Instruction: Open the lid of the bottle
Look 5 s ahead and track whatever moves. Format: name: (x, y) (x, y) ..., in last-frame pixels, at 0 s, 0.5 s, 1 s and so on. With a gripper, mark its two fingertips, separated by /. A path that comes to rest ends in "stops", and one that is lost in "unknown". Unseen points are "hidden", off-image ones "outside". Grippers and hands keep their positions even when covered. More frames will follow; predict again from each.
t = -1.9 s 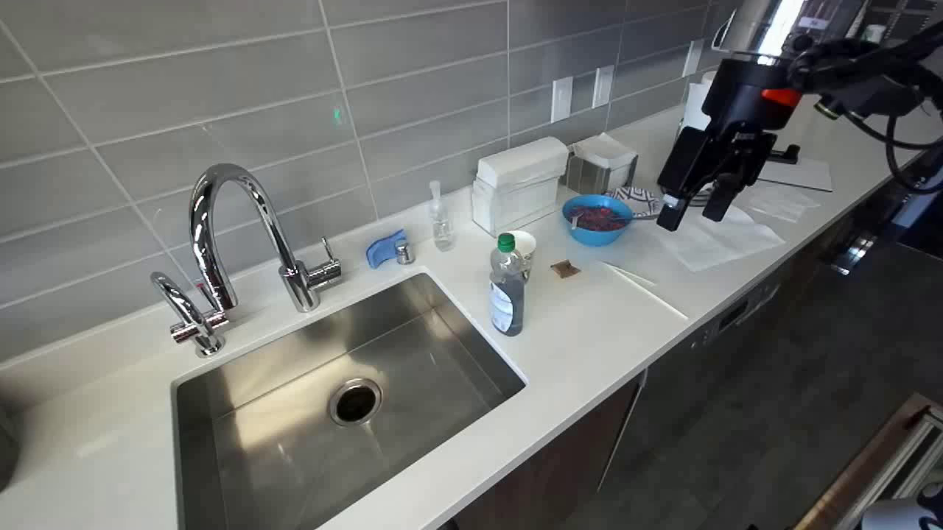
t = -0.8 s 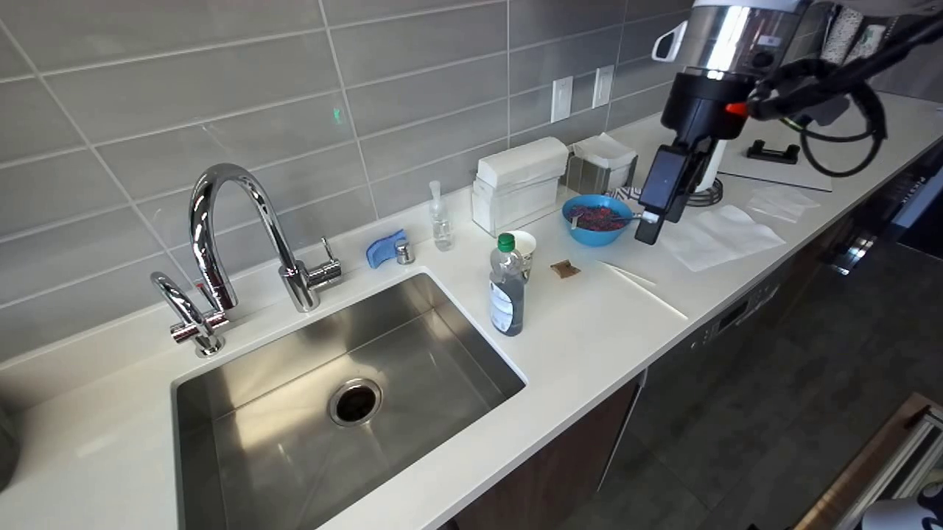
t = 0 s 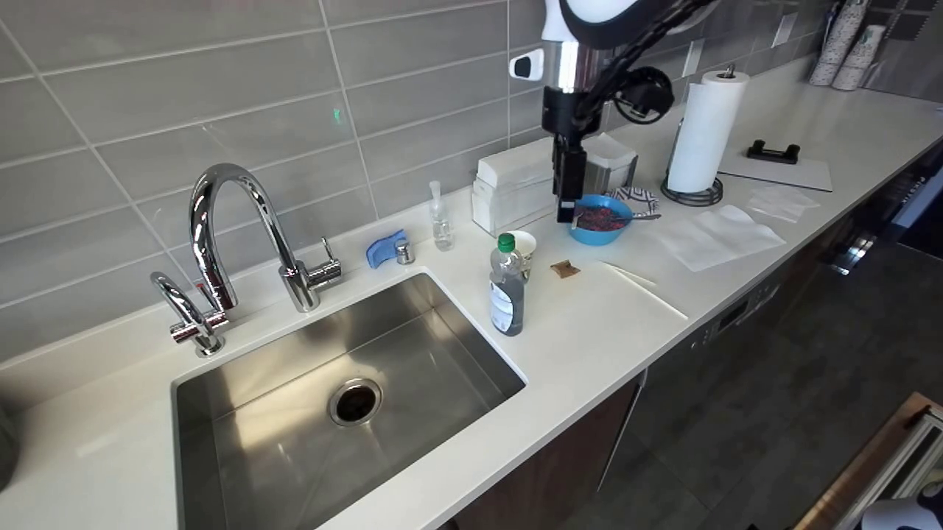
gripper: (561, 194)/(567, 220) (540, 188)/(548, 213) (525, 193)/(540, 216) (501, 207)/(522, 231) (492, 210)/(514, 239) (494, 212)/(516, 242) (495, 222)/(513, 247) (500, 232)/(508, 243) (499, 234)/(508, 245) (506, 238)/(516, 249) (511, 236)/(521, 246)

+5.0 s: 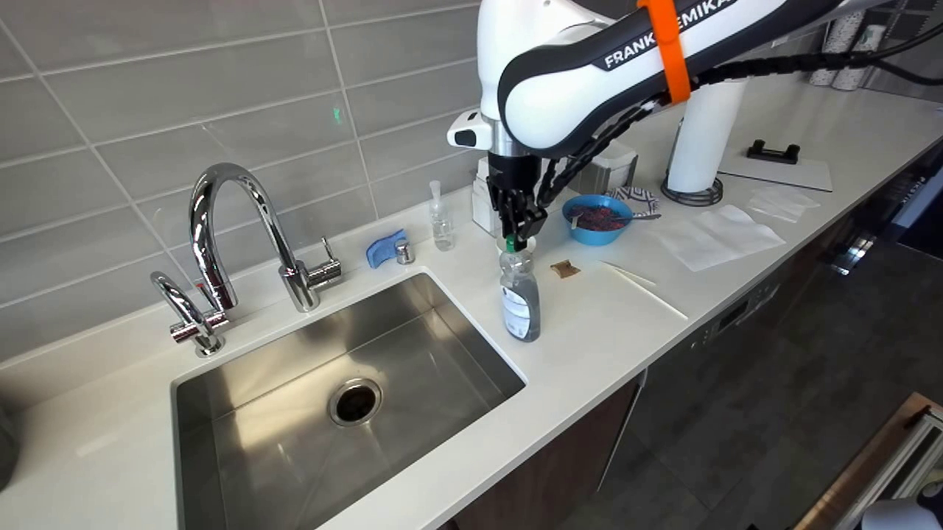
green flip-top lid: (513, 241) (507, 235) (505, 233) (509, 236) (510, 235) (510, 234) (510, 234) (510, 234) (508, 230) (504, 224) (502, 222)
gripper: (511, 236)/(521, 246) (502, 227)/(511, 239) (502, 226)/(510, 239) (505, 229)/(515, 244) (502, 223)/(513, 239) (503, 223)/(514, 238) (504, 225)/(514, 237) (505, 225)/(516, 238) (508, 223)/(512, 227) (509, 218)/(510, 219) (502, 210)/(518, 228)

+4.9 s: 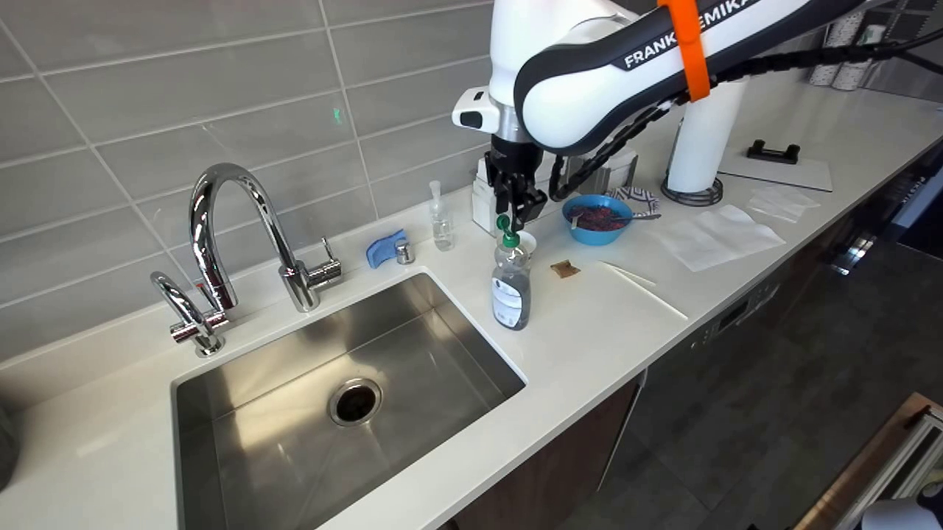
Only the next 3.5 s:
gripper: (503, 211)/(517, 227) (502, 202)/(529, 232) (515, 213)/(535, 233) (515, 225)/(518, 229) (499, 221)/(499, 221) stops

